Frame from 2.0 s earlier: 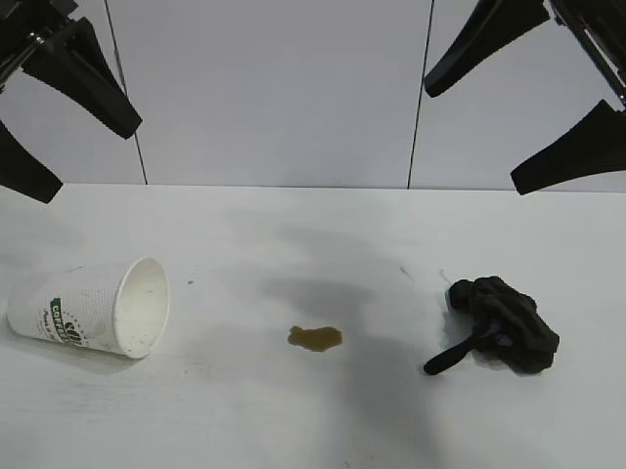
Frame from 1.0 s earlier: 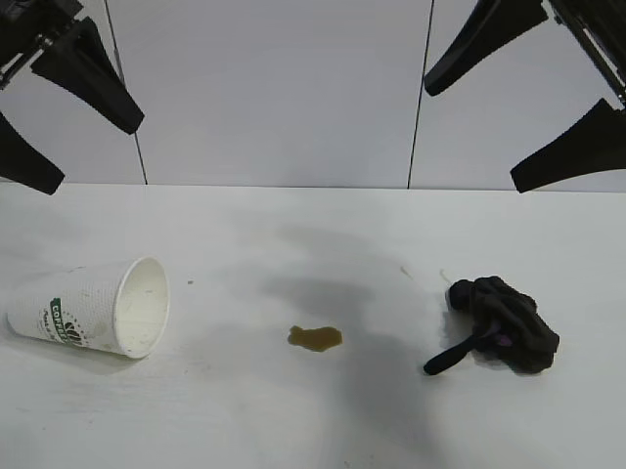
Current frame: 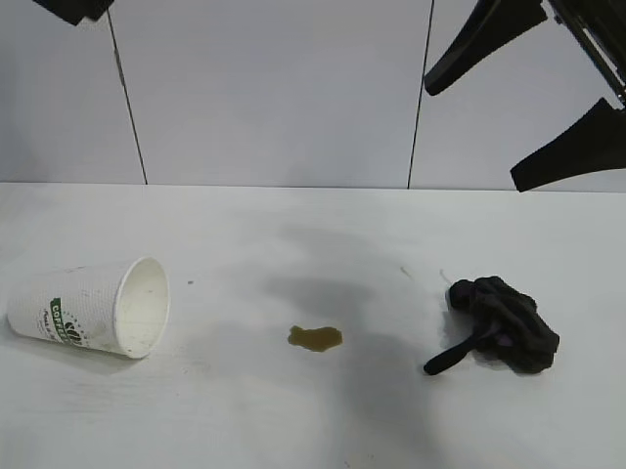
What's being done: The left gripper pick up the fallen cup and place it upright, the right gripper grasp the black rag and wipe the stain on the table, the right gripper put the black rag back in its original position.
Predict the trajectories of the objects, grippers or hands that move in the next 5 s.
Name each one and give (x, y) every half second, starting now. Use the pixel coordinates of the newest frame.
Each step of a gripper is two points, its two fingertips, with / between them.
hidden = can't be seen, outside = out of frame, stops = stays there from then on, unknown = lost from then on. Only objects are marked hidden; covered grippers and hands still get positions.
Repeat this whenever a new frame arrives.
white paper coffee cup: (92, 307) (92, 307) (92, 307) (92, 307) (92, 307) (90, 305) (117, 278) (178, 217) (160, 181) (123, 156) (109, 235)
robot's left gripper: (82, 29)/(88, 35) (118, 110)/(100, 154) (143, 175)/(100, 218) (146, 216)/(101, 258) (147, 262)/(103, 303) (151, 294)/(107, 335) (148, 299)/(115, 331) (227, 220)/(216, 251) (135, 51)/(138, 53) (120, 127)/(127, 141) (112, 202)/(119, 230)

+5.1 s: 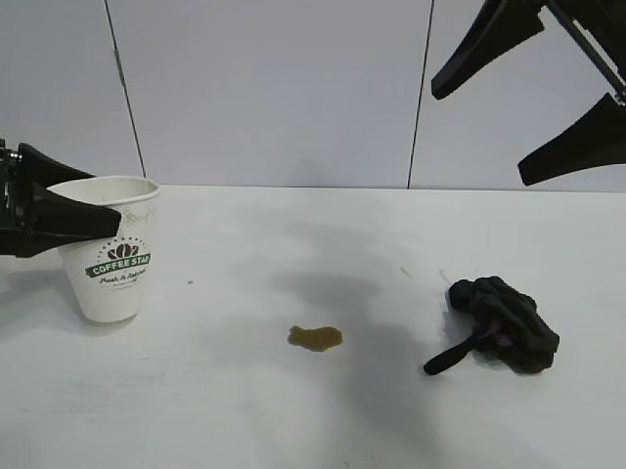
white paper coffee cup: (107, 247) (109, 259) (106, 267) (101, 268) stops
robot's left gripper: (113, 209)/(121, 237) (114, 218)/(124, 246) (111, 247)/(114, 283) (81, 308)/(79, 348) outside outside stops
robot's right gripper: (454, 121)/(510, 171) (455, 118)/(510, 168) (455, 116)/(510, 166) (455, 116)/(510, 166) (456, 113)/(510, 163) (456, 113)/(510, 163) (455, 117)/(510, 167) (459, 123)/(515, 171) (482, 166)/(543, 205) (540, 225)/(607, 247) (538, 281)/(604, 291)

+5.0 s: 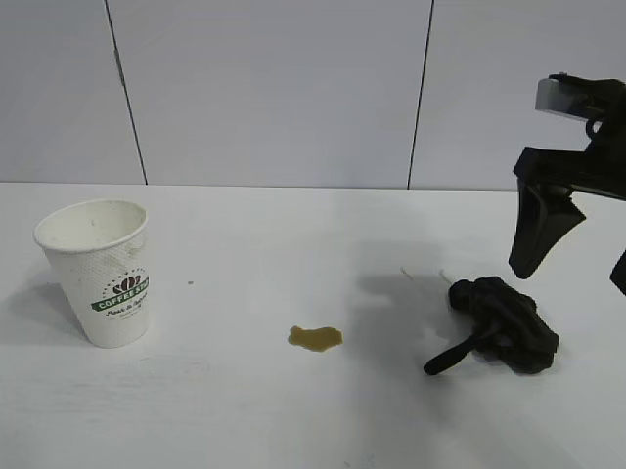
black and purple rag: (501, 323) (501, 323) (498, 320) (475, 292) (366, 315) (274, 346) (328, 331) (435, 308) (448, 292) (433, 286) (371, 319)
robot's right gripper: (542, 282)/(609, 292) (486, 299)/(546, 307) (512, 334)/(541, 334) (494, 277)/(499, 277) (301, 233)/(305, 233) (274, 341)/(278, 340) (355, 332)/(358, 331) (479, 290)/(483, 290) (458, 265)/(462, 265) (450, 269)/(454, 269) (379, 309)/(383, 308)

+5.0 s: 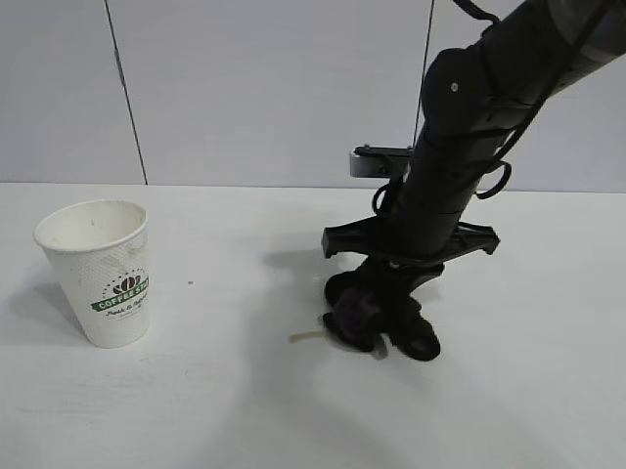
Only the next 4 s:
black and purple rag: (379, 314) (279, 384) (315, 331) (437, 315) (429, 313) stops
robot's right gripper: (386, 303)/(389, 303) (279, 361)/(283, 360) (338, 313)/(341, 312) (476, 313)/(480, 312) (435, 278)/(491, 267) (624, 110)/outside outside stops

